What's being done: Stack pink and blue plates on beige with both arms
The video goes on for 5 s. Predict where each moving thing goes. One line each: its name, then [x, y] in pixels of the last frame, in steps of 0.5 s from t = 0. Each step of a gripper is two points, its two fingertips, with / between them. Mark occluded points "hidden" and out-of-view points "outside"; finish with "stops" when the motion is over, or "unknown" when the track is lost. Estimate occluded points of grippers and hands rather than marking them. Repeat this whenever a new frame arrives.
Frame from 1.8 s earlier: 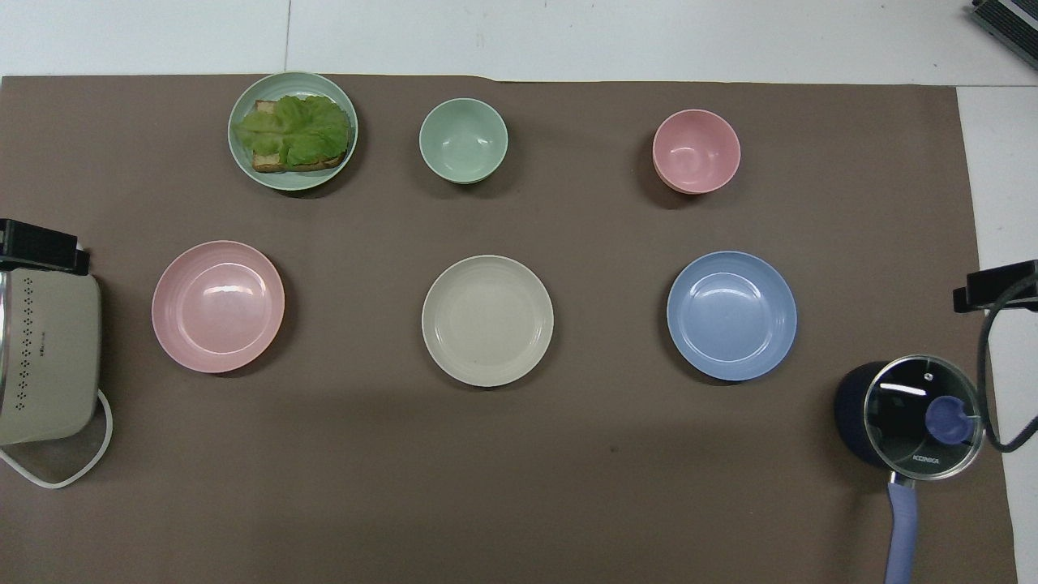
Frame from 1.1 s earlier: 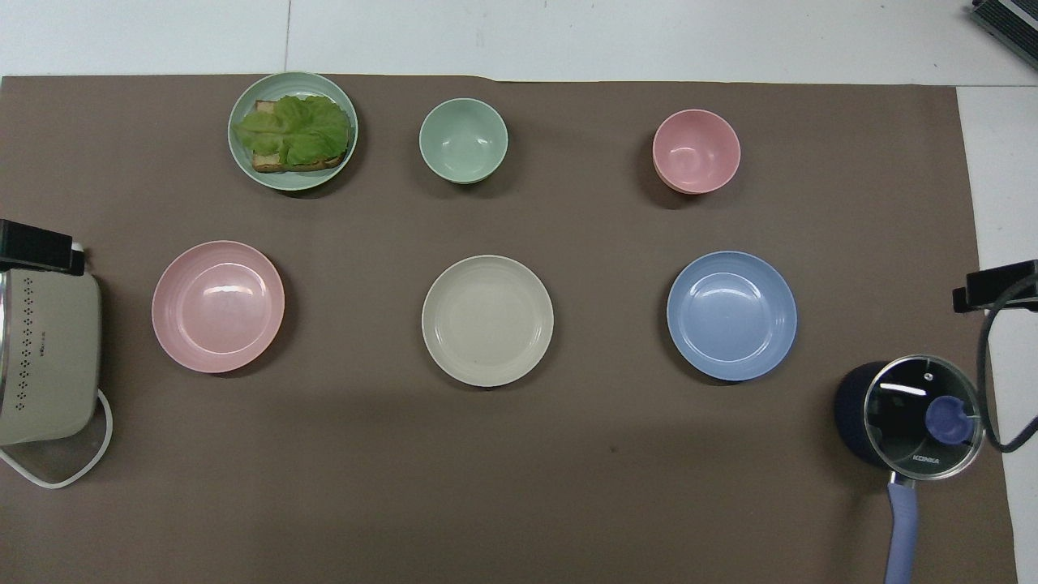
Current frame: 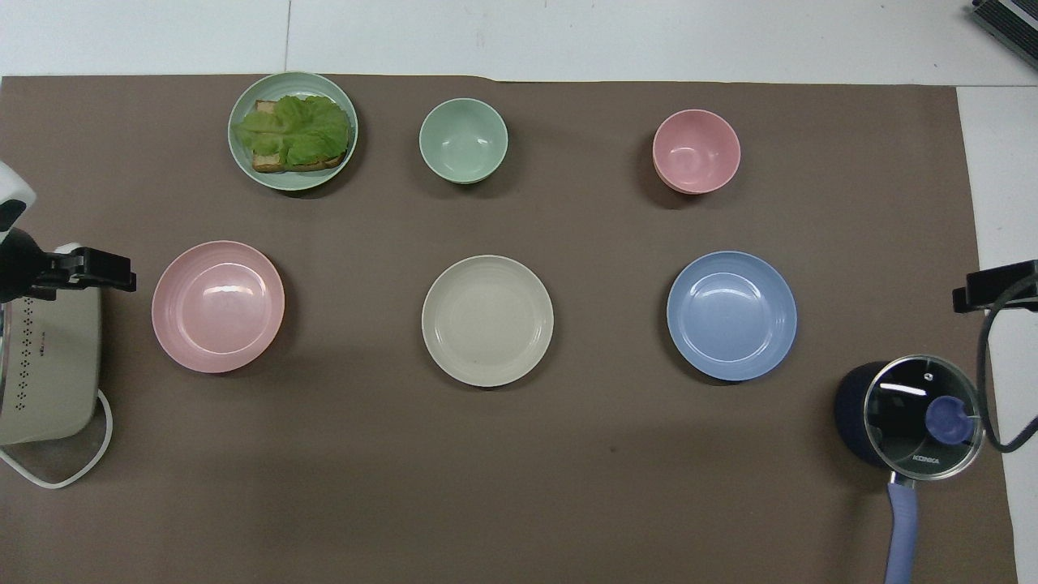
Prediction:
pink plate: [217, 307] [217, 307] [217, 307] [217, 307] [217, 307] [217, 307] [217, 307] [216, 307] [208, 308] [225, 300] [289, 291]
robot's left gripper: [125, 281]/[47, 290] [163, 285]/[98, 296] [176, 291]/[115, 303] [182, 298]/[122, 309] [186, 307]/[126, 318] [187, 312]/[128, 323] [189, 315]/[136, 326] [168, 319]/[157, 321] [137, 317]/[133, 318] [145, 308]/[141, 309] [215, 298]/[211, 299]

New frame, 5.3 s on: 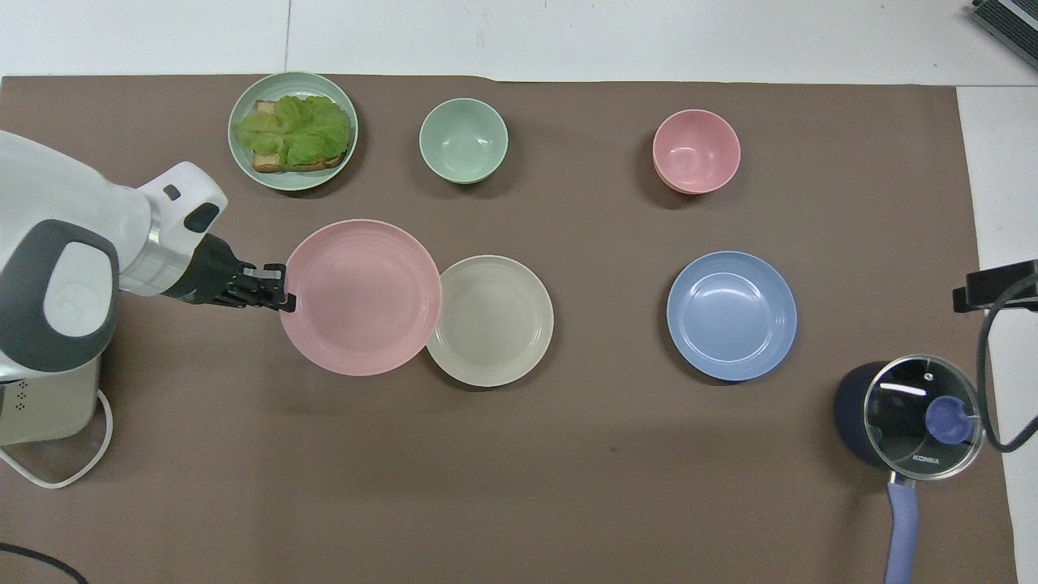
pink plate: [360, 297] [446, 301] [470, 294] [471, 290] [475, 295] [482, 310] [487, 318] stops
robot's left gripper: [289, 302]/[285, 302] [386, 307]/[383, 308] [409, 303]/[405, 303] [409, 298]/[406, 299] [417, 300]/[413, 301] [431, 299]/[402, 303] [413, 278]/[356, 283] [287, 241]/[217, 243] [178, 235]/[97, 236] [112, 233]/[19, 233] [106, 235]/[12, 236]
robot's right gripper: outside/[964, 300] outside/[964, 300] outside/[963, 303] outside/[958, 308] outside/[955, 305] [1018, 299]/[930, 294] [901, 286]/[829, 286] [854, 294]/[792, 300] [846, 308]/[788, 312] [798, 300]/[746, 304] [809, 297]/[756, 302]

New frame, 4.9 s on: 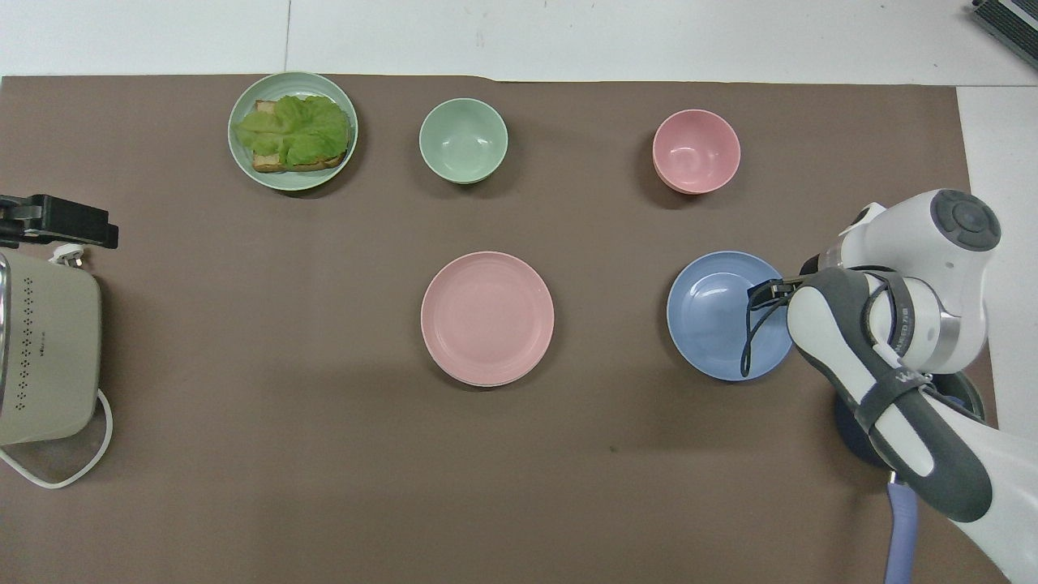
blue plate: [731, 315] [730, 315] [719, 311] [723, 304] [734, 290] [694, 285] [598, 275] [526, 277] [507, 281] [493, 290] [496, 304]
robot's right gripper: [809, 297]/[755, 302] [794, 300]/[765, 303] [781, 302]/[778, 302] [792, 289]/[789, 290] [810, 272]/[808, 273] [782, 271]/[779, 272] [672, 265]/[669, 265] [606, 273]/[603, 273] [573, 281]/[571, 281] [563, 285]/[560, 285] [565, 301]/[562, 301]

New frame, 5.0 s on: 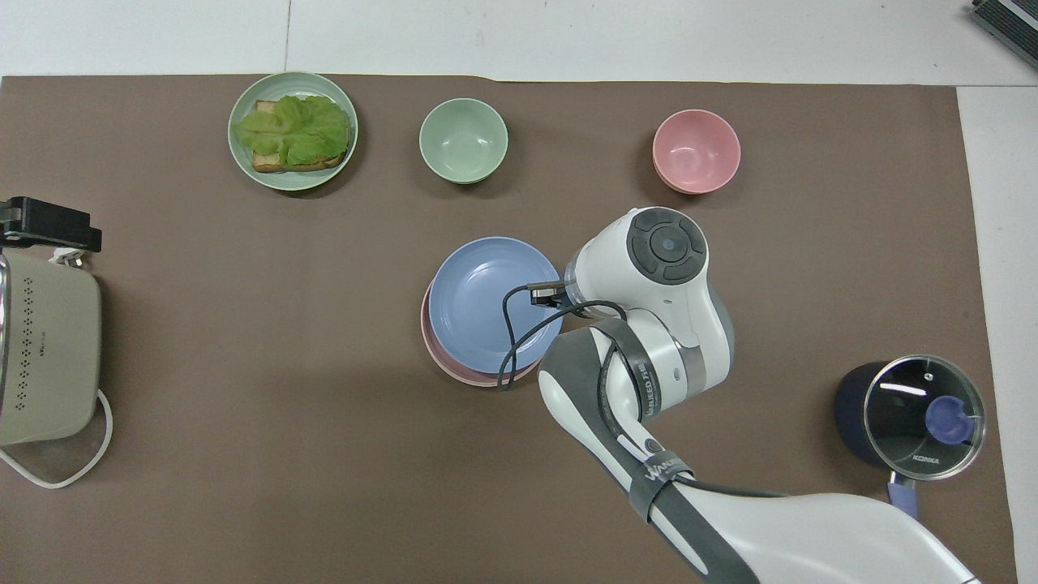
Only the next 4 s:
robot's right gripper: [565, 301]/[563, 301] [560, 307]/[557, 307] [565, 311]/[544, 312] [593, 295]/[536, 295] [693, 258]/[630, 254] [784, 264]/[715, 257] [901, 268]/[824, 256] [1006, 267]/[919, 263] [1029, 278]/[935, 276]

